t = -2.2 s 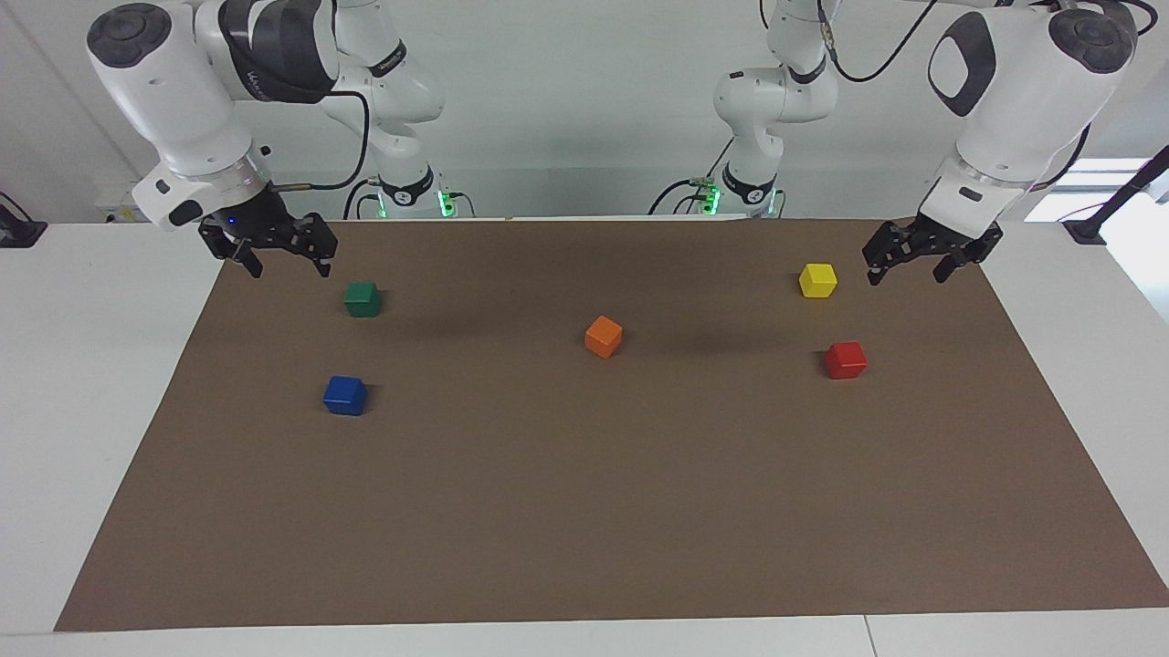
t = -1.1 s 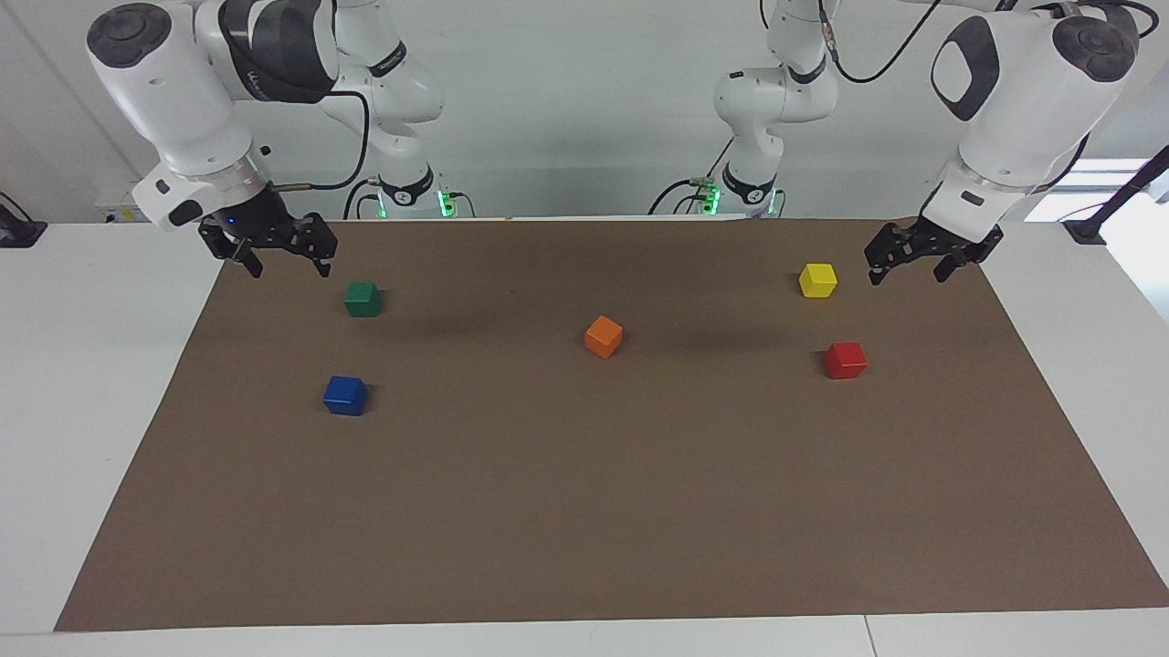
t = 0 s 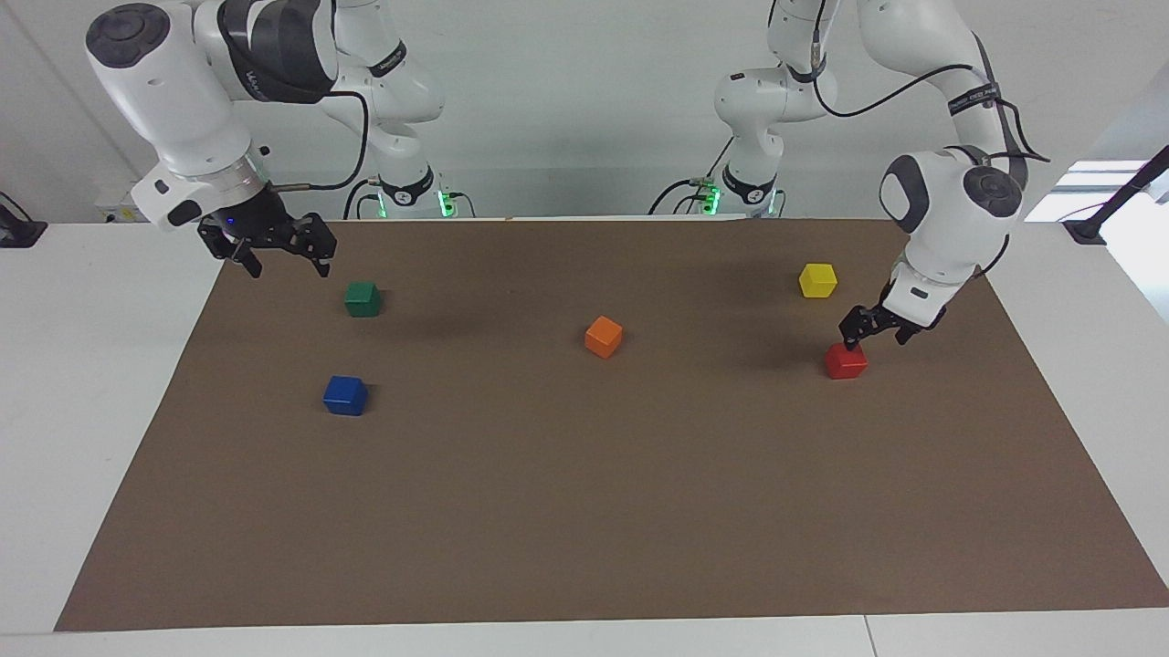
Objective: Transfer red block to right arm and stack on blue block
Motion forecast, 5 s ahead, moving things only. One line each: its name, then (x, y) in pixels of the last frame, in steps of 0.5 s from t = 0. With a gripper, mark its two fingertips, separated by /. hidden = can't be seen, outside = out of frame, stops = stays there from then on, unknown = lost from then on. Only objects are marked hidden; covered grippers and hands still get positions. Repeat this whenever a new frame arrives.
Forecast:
red block: (844, 360) (844, 360) (844, 360) (844, 360) (847, 361) (822, 342) (771, 304) (705, 269) (640, 252) (589, 253) (564, 253)
robot's left gripper: (852, 347)/(900, 341) (838, 354)/(885, 348) (828, 362)/(873, 357) (826, 369)/(867, 364) (832, 371)/(858, 367) (820, 360)/(838, 348) (760, 319)/(763, 300) (712, 290)/(708, 269) (642, 271)/(638, 249) (587, 270)/(582, 247) (561, 282)/(553, 259)
robot's right gripper: (261, 272)/(323, 272) (262, 272)/(324, 272) (265, 272)/(327, 272) (264, 271)/(326, 271) (263, 271)/(325, 271) (261, 273)/(323, 274) (304, 282)/(357, 265) (388, 269)/(407, 229) (444, 273)/(442, 230) (487, 280)/(467, 242) (511, 261)/(486, 225)

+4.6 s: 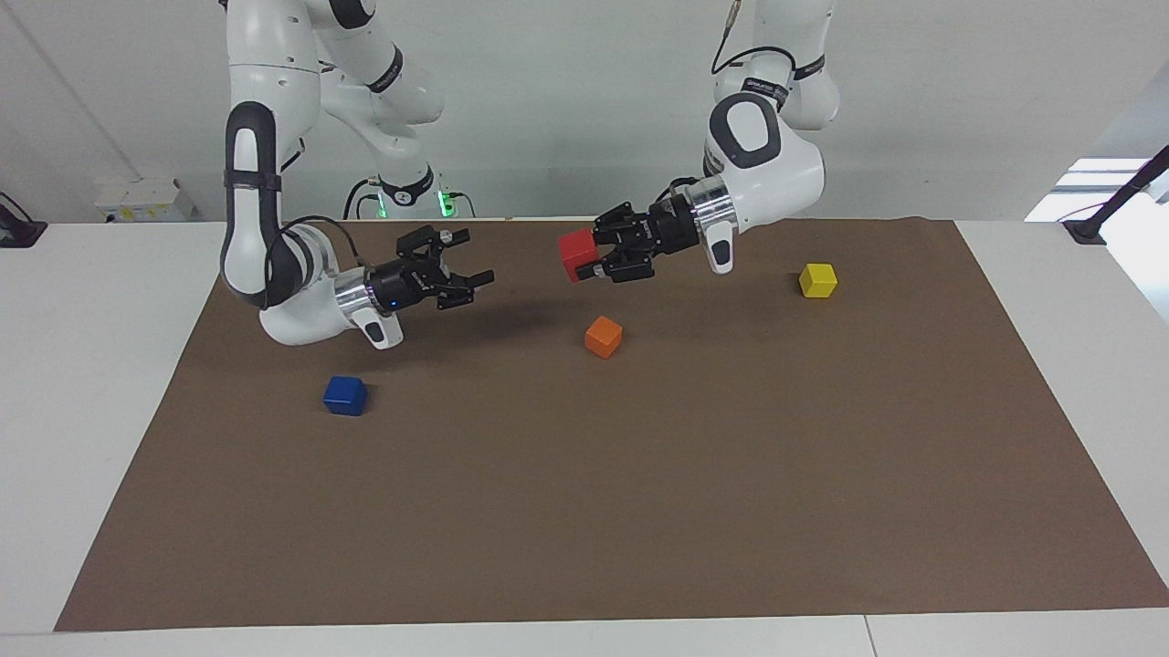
red block: (579, 254) (560, 253) (541, 250) (538, 251) (535, 252) (536, 254) (542, 259) (544, 261) (544, 269) (545, 274) (546, 278)
robot's left gripper: (578, 273)/(573, 250) (556, 280)/(549, 257) (539, 270)/(534, 247) (534, 269)/(529, 247) (536, 272)/(530, 250) (536, 272)/(530, 250) (541, 279)/(535, 256) (542, 279)/(536, 257) (543, 280)/(536, 256) (554, 283)/(541, 245) (579, 264)/(566, 229)
robot's right gripper: (495, 273)/(473, 235) (515, 262)/(489, 226) (543, 263)/(518, 228) (554, 267)/(531, 233) (560, 271)/(537, 236) (557, 276)/(535, 240) (556, 272)/(542, 248) (555, 270)/(542, 249) (556, 274)/(543, 252) (556, 281)/(545, 261) (556, 286)/(545, 266)

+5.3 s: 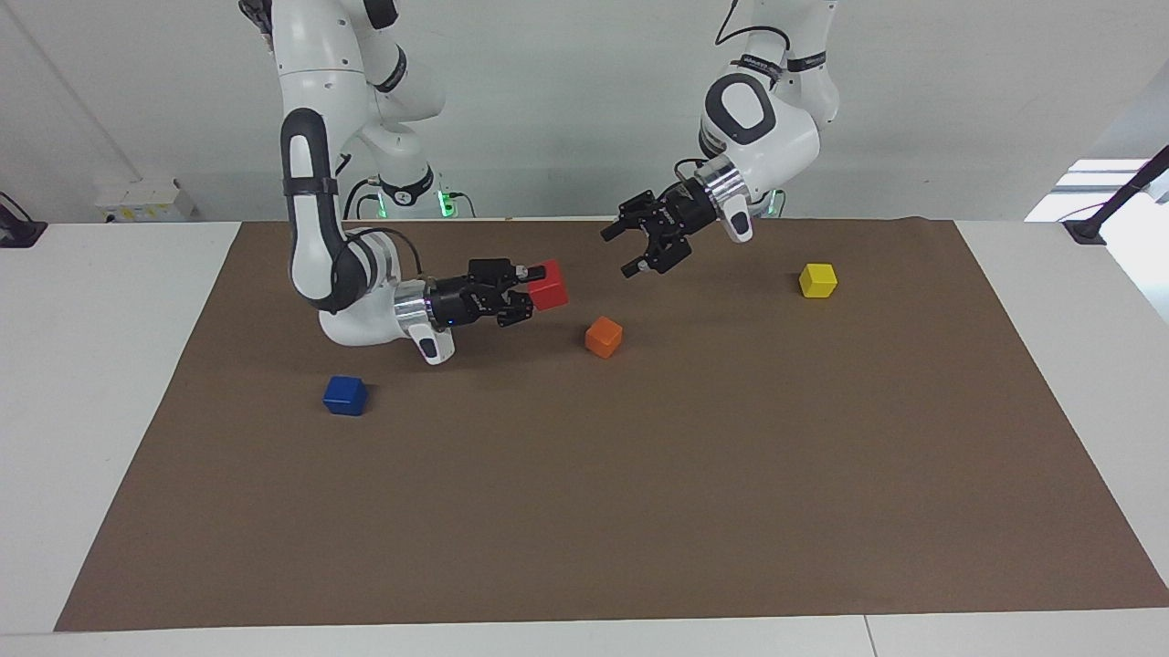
red block: (546, 287) (507, 295) (445, 299) (358, 326) (337, 336) (334, 357) (334, 385) stops
robot's left gripper: (619, 270)/(599, 236) (698, 306)/(685, 272) (769, 315)/(793, 298) (818, 305)/(868, 301) (861, 300)/(921, 295) (851, 275)/(911, 271) (850, 264)/(909, 260) (856, 268)/(915, 264) (863, 277)/(921, 272) stops
robot's right gripper: (555, 294)/(546, 273) (534, 292)/(533, 272) (440, 305)/(456, 291) (348, 327)/(379, 325) (324, 332)/(354, 338) (316, 367)/(346, 373) (323, 385)/(352, 390) stops

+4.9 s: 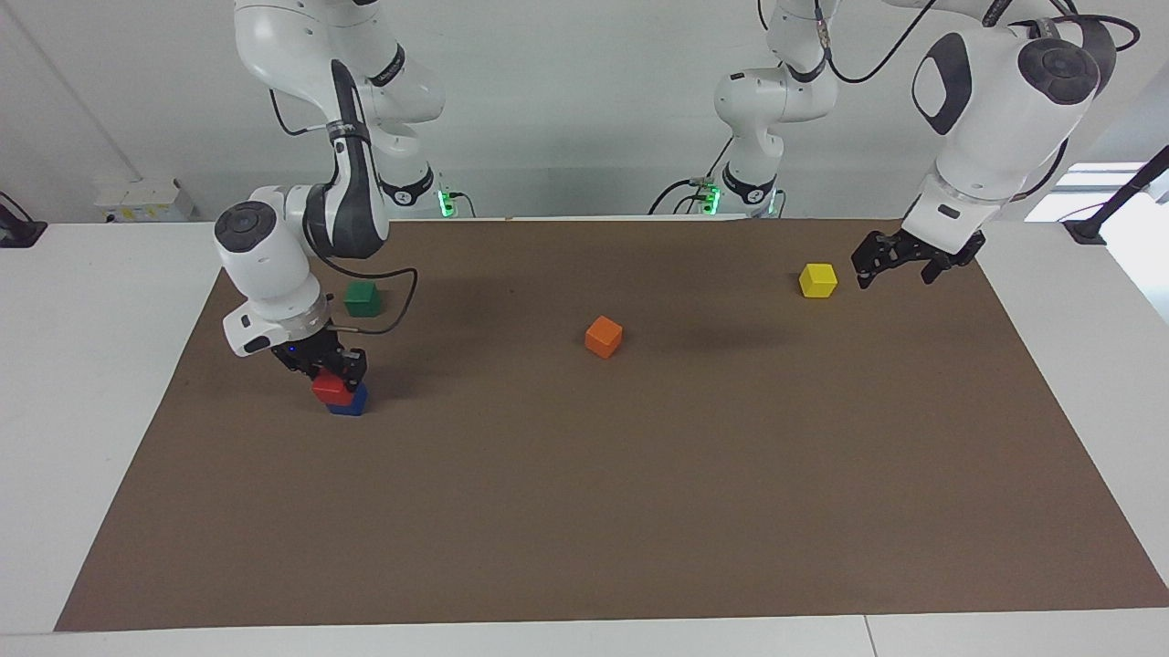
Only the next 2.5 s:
robot's left gripper: (865, 283)/(925, 279) (868, 280)/(927, 275) (868, 277)/(928, 272) (867, 265)/(928, 260) (864, 247)/(924, 242) (871, 243)/(931, 237)
robot's right gripper: (321, 382)/(353, 387) (310, 375)/(360, 384) (290, 347)/(345, 357) (274, 291)/(333, 298) (253, 253)/(318, 254) (247, 254)/(312, 253)

